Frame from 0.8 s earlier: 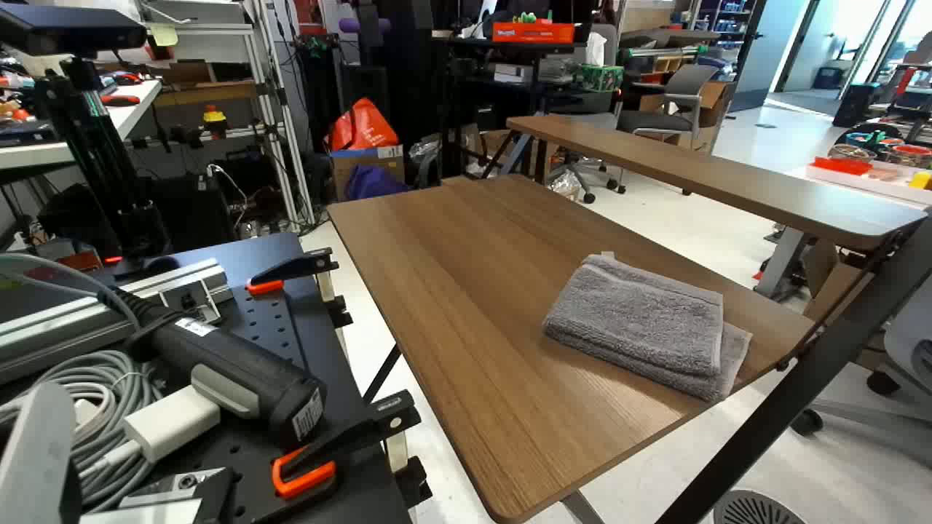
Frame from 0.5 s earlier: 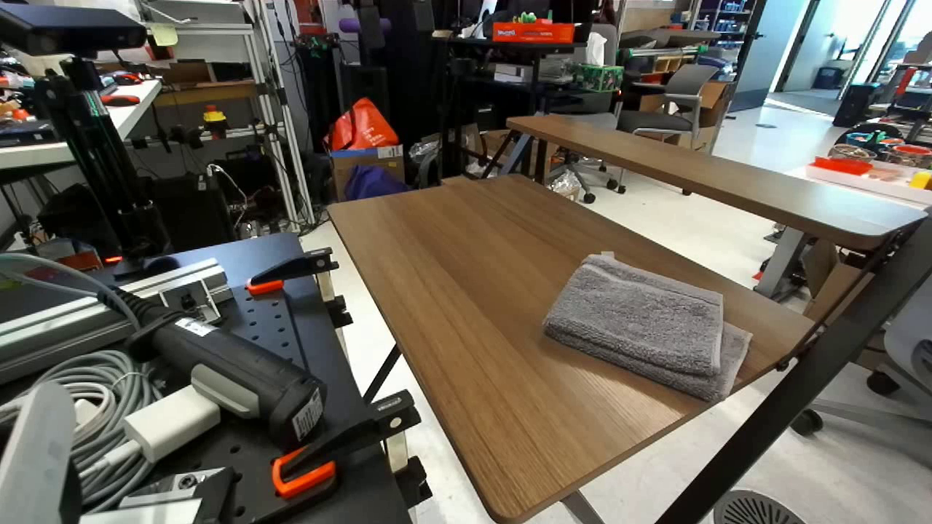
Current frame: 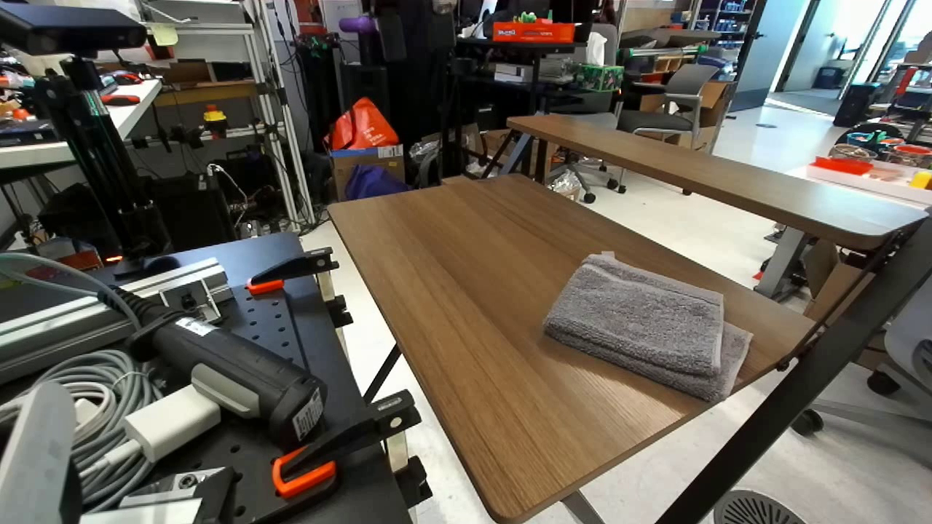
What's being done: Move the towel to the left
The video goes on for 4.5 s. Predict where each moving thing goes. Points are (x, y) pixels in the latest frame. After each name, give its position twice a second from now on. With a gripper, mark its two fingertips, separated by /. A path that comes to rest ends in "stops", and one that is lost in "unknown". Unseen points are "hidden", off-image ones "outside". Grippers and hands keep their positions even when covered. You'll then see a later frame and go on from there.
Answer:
gray folded towel: (647, 326) (647, 326) (647, 326) (647, 326) (647, 326) (645, 325) (629, 311) (578, 274) (540, 251) (506, 231)
gripper: (440, 51)/(398, 61) (527, 127)/(477, 116) (630, 213)/(574, 177) (664, 273)/(613, 229) (671, 311)/(624, 264) (653, 330)/(613, 285) (623, 318)/(588, 280) (574, 288)/(543, 258) (521, 260)/(492, 238) (501, 247)/(470, 229)

